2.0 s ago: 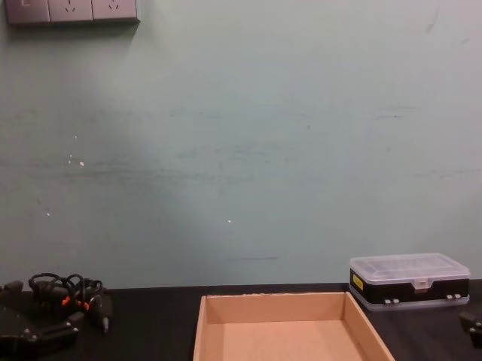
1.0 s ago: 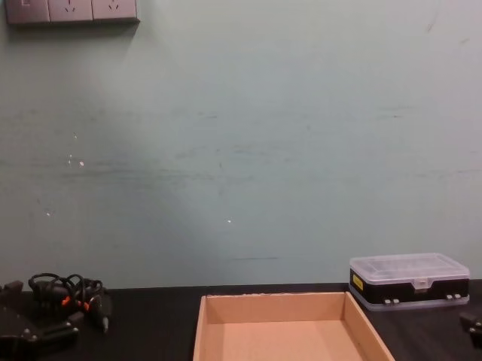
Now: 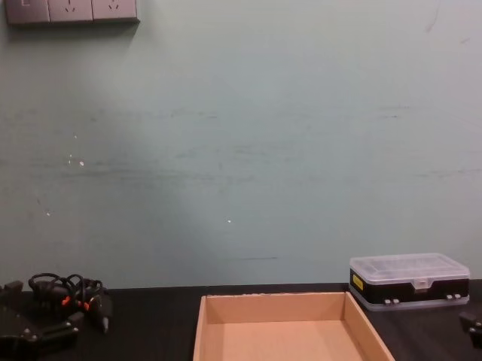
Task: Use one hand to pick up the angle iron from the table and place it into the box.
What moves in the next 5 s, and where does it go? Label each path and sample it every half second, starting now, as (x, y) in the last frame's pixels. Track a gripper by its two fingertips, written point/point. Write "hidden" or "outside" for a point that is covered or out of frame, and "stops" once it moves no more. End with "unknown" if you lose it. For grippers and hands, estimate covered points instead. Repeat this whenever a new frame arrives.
robot's right gripper: (467, 321)/outside (467, 319)/outside (479, 312)/outside outside outside outside outside outside outside outside outside

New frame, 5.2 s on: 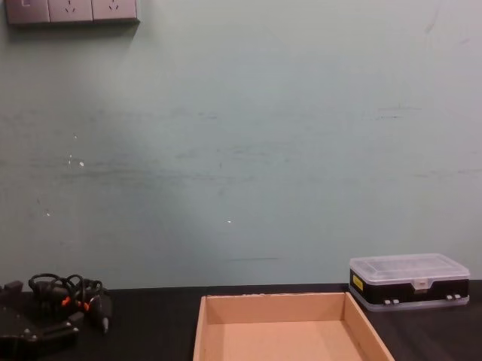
grey metal angle bracket: hidden hidden (435, 359) (377, 307) (339, 302) (331, 324) (332, 338) (328, 356) stops
robot's right gripper: outside outside (446, 344)/(455, 340) (373, 281)/(382, 277) (335, 276)/(343, 272) (325, 300)/(332, 294) (329, 310)/(337, 305) (324, 317)/(346, 301) (326, 295)/(372, 268) (367, 279)/(416, 248) (379, 328)/(419, 276)

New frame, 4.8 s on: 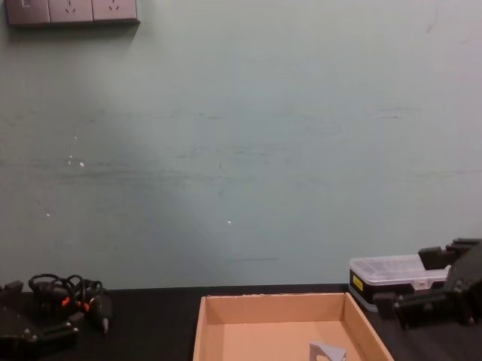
grey metal angle bracket: hidden hidden hidden hidden hidden hidden hidden hidden (339, 359) (320, 295) (273, 312)
robot's right gripper: (382, 307)/(423, 261) outside/(412, 316) outside outside outside outside outside outside outside (323, 290)/(329, 286) (272, 308)/(278, 304)

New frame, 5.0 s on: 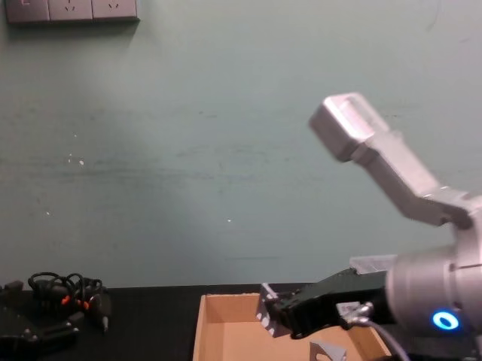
grey metal angle bracket: (273, 312) (255, 341) (257, 349) (254, 358) stops
robot's right gripper: (272, 308)/(278, 304) (253, 340)/(259, 336) (254, 347)/(261, 342) (253, 344)/(282, 325) (265, 319)/(319, 289) (271, 324)/(326, 284) outside/(301, 330) outside outside outside outside

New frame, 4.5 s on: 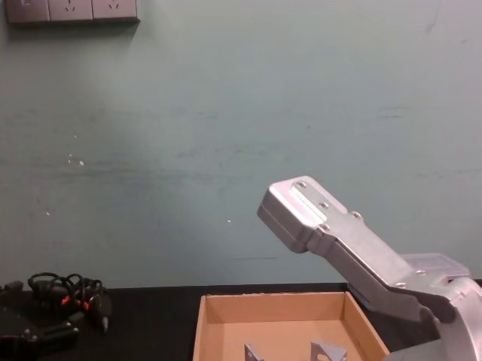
grey metal angle bracket: hidden hidden hidden hidden hidden (288, 311) (304, 285) (302, 275) (280, 293) (271, 312) (273, 326)
robot's right gripper: outside outside outside outside outside (278, 320)/(283, 315) (328, 267)/(333, 263) (314, 257)/(319, 253) (286, 278)/(291, 274) (276, 299)/(279, 295) (280, 312)/(284, 307)

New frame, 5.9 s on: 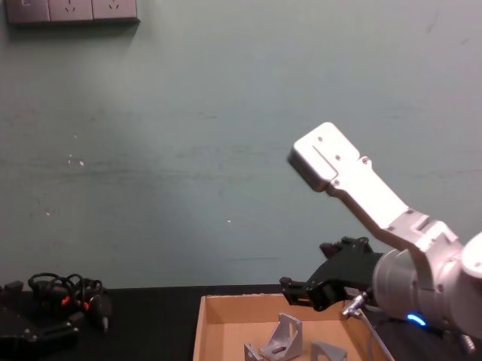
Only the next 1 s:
robot's right gripper: (287, 285)/(322, 253) (299, 259)/(349, 217) (307, 257)/(357, 214)

